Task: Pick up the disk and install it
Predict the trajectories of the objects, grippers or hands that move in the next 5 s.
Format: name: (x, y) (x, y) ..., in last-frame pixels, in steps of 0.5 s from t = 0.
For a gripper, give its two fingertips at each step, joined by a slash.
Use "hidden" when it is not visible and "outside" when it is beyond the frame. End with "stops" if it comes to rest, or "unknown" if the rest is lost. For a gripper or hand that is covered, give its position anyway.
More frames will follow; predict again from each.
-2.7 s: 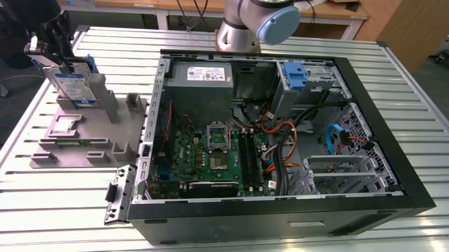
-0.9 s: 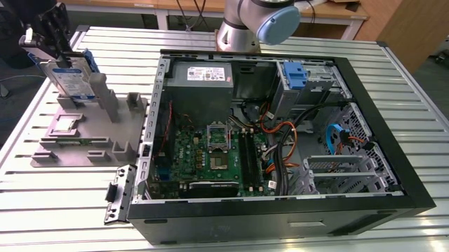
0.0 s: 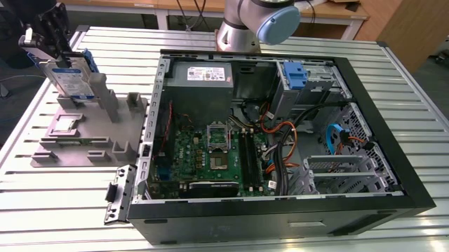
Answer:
hard disk in blue caddy: (72, 77) (71, 75) (69, 72) (67, 70) (65, 66) (62, 59) (58, 52) (55, 45) (53, 42) stops
gripper: (69, 58)/(65, 66) (69, 58)/(65, 66) (68, 57)/(64, 65) (66, 53)/(62, 61) (62, 46)/(58, 54) (58, 38)/(53, 46) (53, 30)/(48, 38) (49, 21)/(43, 29) (46, 16)/(40, 24) stops

